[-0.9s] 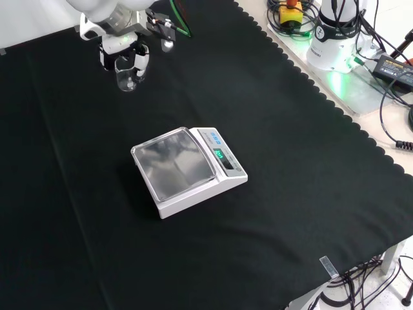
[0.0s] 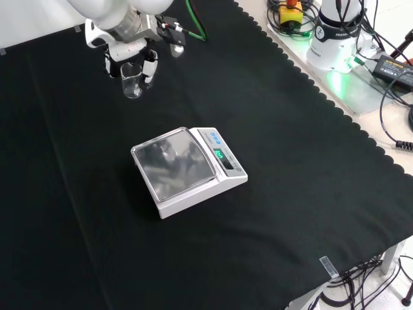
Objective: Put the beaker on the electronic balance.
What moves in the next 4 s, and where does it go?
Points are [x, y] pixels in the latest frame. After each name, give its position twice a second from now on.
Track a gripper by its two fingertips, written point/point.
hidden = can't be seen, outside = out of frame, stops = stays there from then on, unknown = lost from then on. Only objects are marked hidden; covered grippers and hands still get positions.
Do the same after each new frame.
clear glass beaker: [132, 80] [139, 92] [145, 105] [151, 122] [162, 138] [171, 149] [177, 152] stops
robot gripper: [116, 76]/[146, 85] [123, 88]/[154, 96] [129, 101]/[161, 108] [135, 121]/[167, 126] [146, 141]/[177, 143] [156, 153]/[186, 152] [161, 155]/[191, 155] [156, 151]/[195, 155] [148, 143]/[194, 150]

